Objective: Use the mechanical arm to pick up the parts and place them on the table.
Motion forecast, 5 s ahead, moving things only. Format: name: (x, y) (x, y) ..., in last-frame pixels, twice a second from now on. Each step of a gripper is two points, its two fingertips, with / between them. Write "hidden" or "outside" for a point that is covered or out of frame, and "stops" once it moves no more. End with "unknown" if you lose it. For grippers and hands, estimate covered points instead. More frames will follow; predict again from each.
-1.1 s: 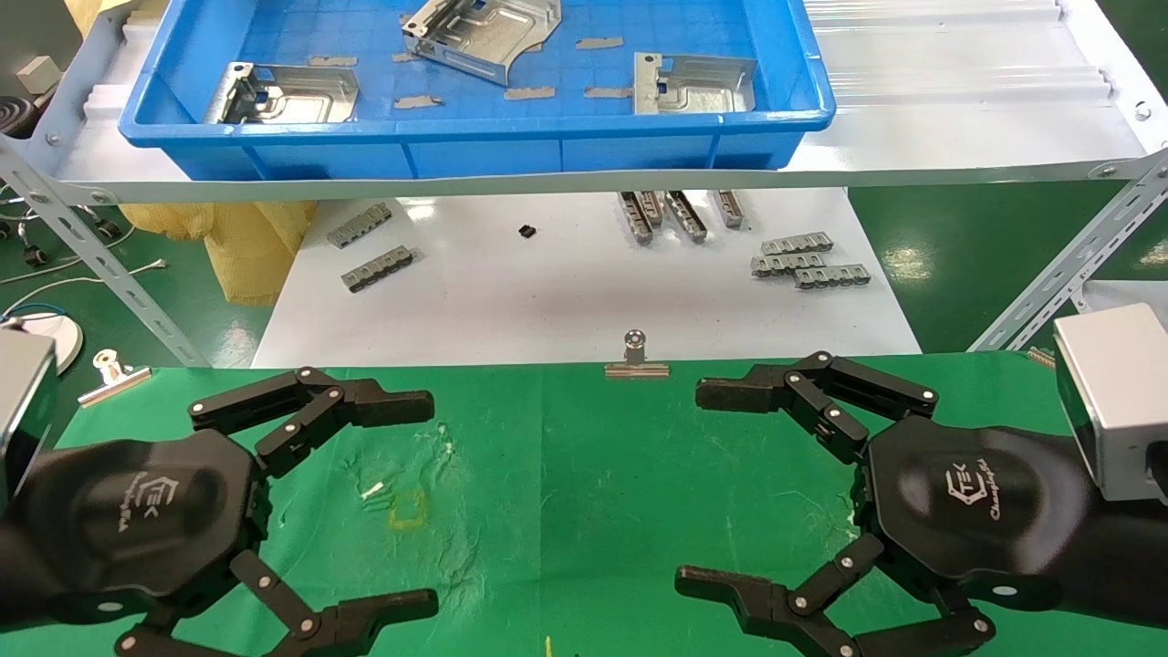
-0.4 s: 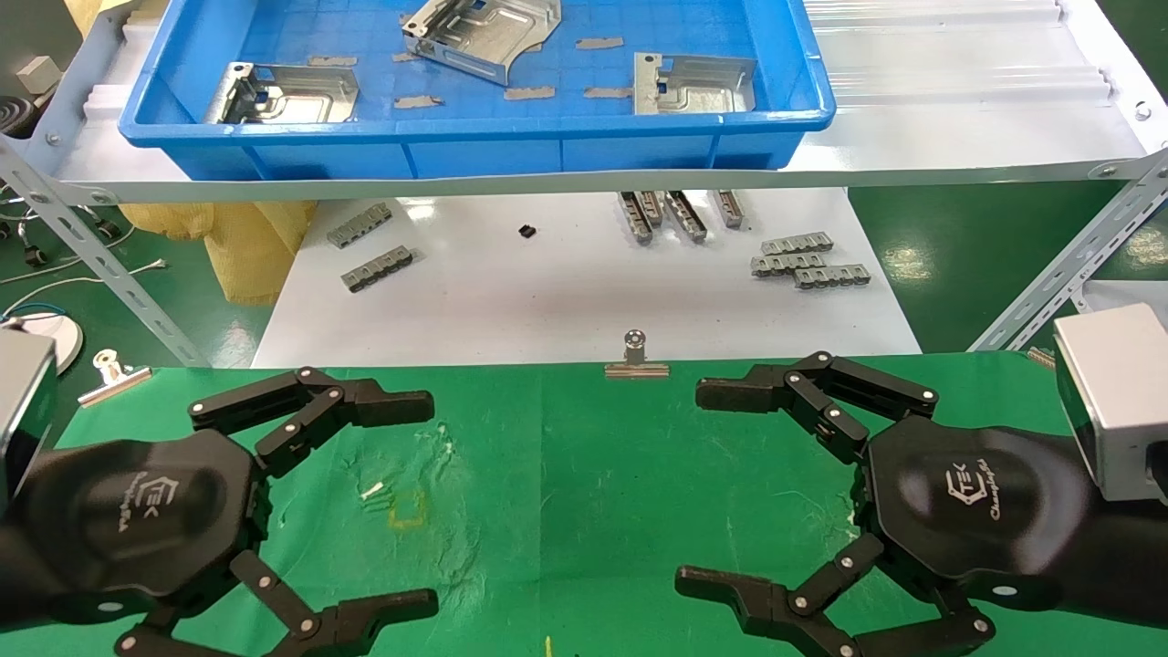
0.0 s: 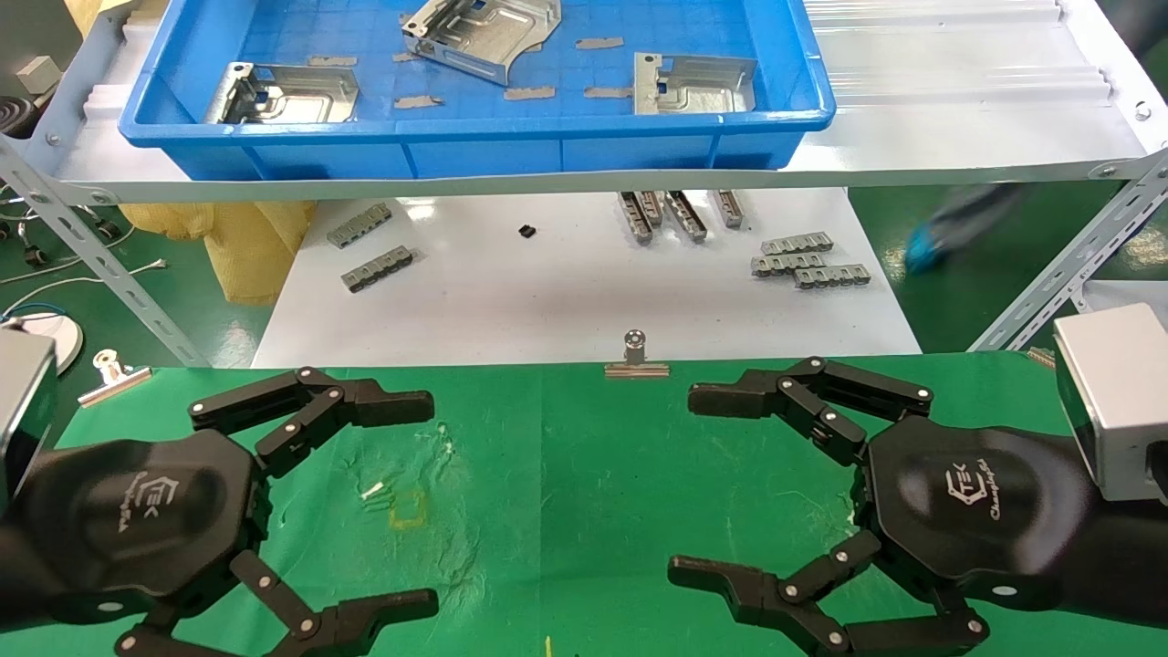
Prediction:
stamped metal plate with curved cutout: (484, 29) (484, 29) (484, 29) (484, 29) (484, 29) (484, 29) (484, 29) (484, 29) (495, 19) (513, 2) (473, 176)
robot's left gripper: (439, 600)/(436, 433) (439, 600)/(436, 433) (442, 582)/(437, 421) (505, 246)/(468, 155) (533, 6)/outside (486, 7)/outside (480, 5)/outside (474, 15)/(435, 2) (471, 3)/outside outside (530, 42)/(523, 27)
robot's right gripper: (777, 552)/(774, 402) (760, 525)/(760, 418) (747, 489)/(747, 445) (744, 471)/(745, 462) (744, 470)/(745, 462) (744, 470)/(745, 462) (744, 470)/(745, 462) (745, 474)/(745, 459) (749, 498)/(749, 438) (766, 537)/(765, 411) (779, 555)/(775, 400)

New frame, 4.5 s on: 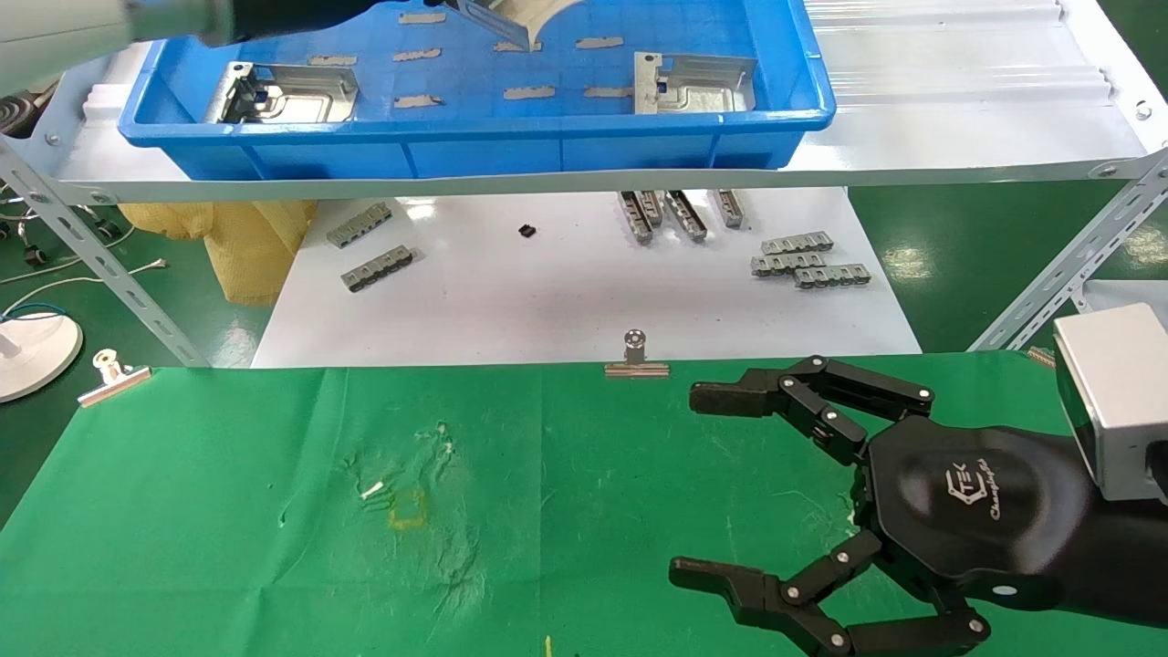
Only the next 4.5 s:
stamped metal plate with curved cutout: (513, 2) (473, 176) (433, 351) (392, 526) (400, 517) (407, 509) stops
robot's left gripper: outside (530, 42)/(523, 27) (474, 363)/(473, 347) (419, 467)/(420, 454) (418, 465)/(419, 452) (434, 478)/(432, 449) (436, 498)/(424, 438) (442, 493)/(426, 411) (447, 483)/(428, 390) (444, 496)/(428, 385)
robot's right gripper: (766, 537)/(765, 411) (779, 555)/(775, 400) stops

